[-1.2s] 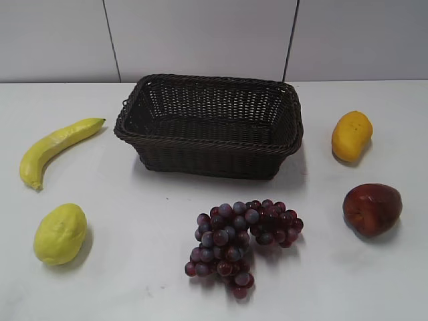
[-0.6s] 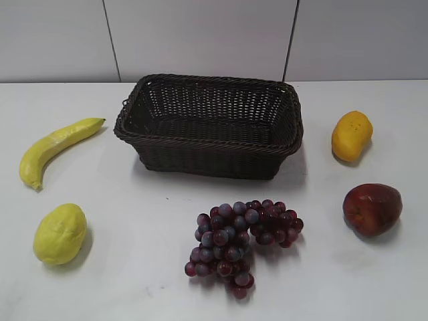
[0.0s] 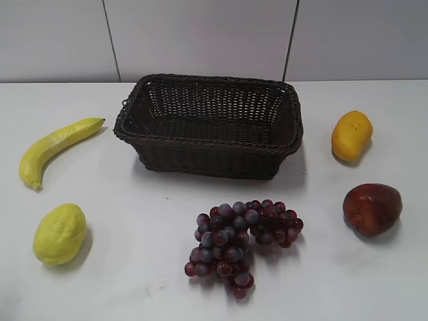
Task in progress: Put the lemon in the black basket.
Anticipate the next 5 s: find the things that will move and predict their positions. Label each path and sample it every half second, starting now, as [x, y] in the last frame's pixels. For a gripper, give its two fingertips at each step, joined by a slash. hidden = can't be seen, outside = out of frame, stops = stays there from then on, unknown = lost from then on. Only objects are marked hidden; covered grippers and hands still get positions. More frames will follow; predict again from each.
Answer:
yellow lemon: [60, 233] [60, 233] [60, 233] [55, 225] [87, 129] [160, 80] [196, 109] [194, 122] [195, 127] stops
robot's left gripper: outside outside/[15, 190] [44, 225]/[79, 234] [47, 234]/[80, 243] [73, 79]/[105, 89] [181, 74]/[207, 85] [196, 113]/[224, 127] [158, 53]/[189, 64] [40, 33]/[78, 40] outside outside

